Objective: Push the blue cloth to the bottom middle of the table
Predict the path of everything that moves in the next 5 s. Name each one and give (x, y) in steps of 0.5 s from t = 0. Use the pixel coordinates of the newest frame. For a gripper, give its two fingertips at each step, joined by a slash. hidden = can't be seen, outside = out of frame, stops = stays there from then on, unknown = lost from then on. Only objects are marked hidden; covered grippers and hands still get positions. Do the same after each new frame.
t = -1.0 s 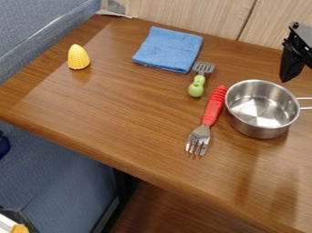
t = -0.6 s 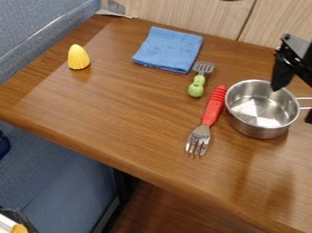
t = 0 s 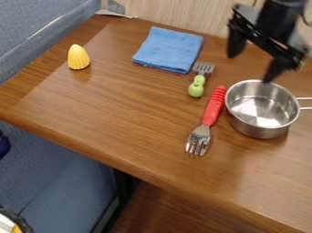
blue cloth: (169, 50) (169, 50) (169, 50) (169, 50) (168, 51) (163, 57) (151, 74) (143, 97) (143, 113) (144, 119) (144, 119)
black robot gripper: (231, 57)/(265, 82) (192, 31)/(225, 47) (166, 29)/(195, 41) (161, 40)/(189, 50) (158, 49)/(184, 56) (153, 55)/(180, 61) (141, 71)/(170, 78) (132, 92)/(163, 102) (130, 105)/(163, 117) (132, 108)/(167, 121) (139, 86)/(176, 101)

